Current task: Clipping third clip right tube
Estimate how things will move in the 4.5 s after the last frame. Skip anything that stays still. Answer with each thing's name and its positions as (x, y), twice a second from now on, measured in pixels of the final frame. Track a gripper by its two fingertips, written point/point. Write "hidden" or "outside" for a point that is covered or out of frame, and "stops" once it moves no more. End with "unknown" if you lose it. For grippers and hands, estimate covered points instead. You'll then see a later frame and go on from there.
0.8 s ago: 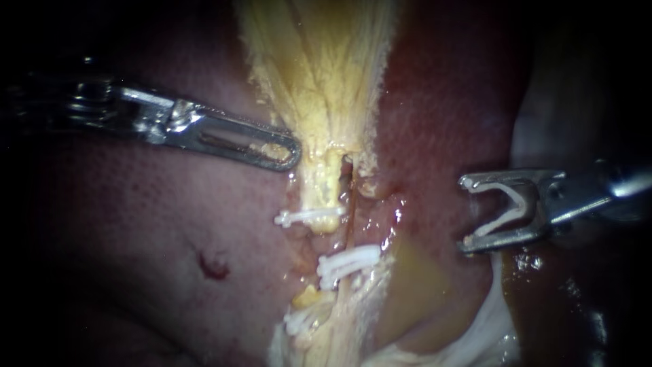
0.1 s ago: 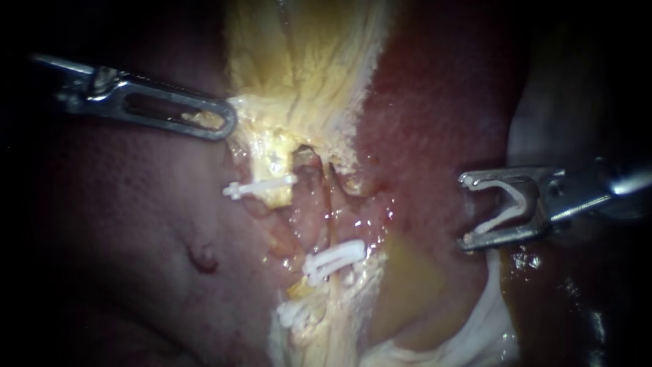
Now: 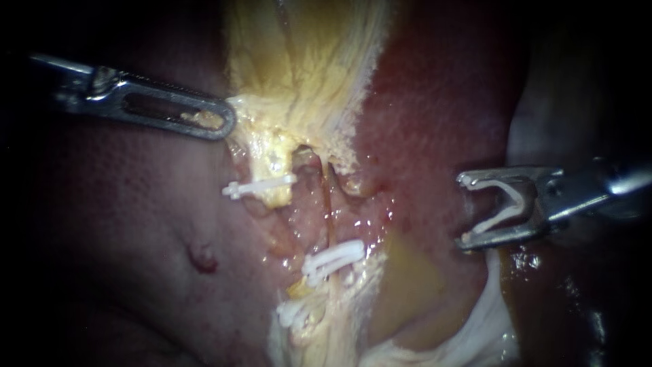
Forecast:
white surgical clip: (495, 208) (454, 200) (403, 186) (379, 187) (355, 188) (336, 190) (335, 198) (334, 205) (339, 205) (344, 199)
right gripper: (458, 178)/(457, 244) (419, 173)/(418, 236) (369, 161)/(365, 217) (345, 165)/(342, 216) (322, 168)/(319, 215) (301, 173)/(300, 216) (296, 180)/(300, 226) (290, 188)/(300, 236) (293, 192)/(306, 233) (294, 201)/(301, 219)

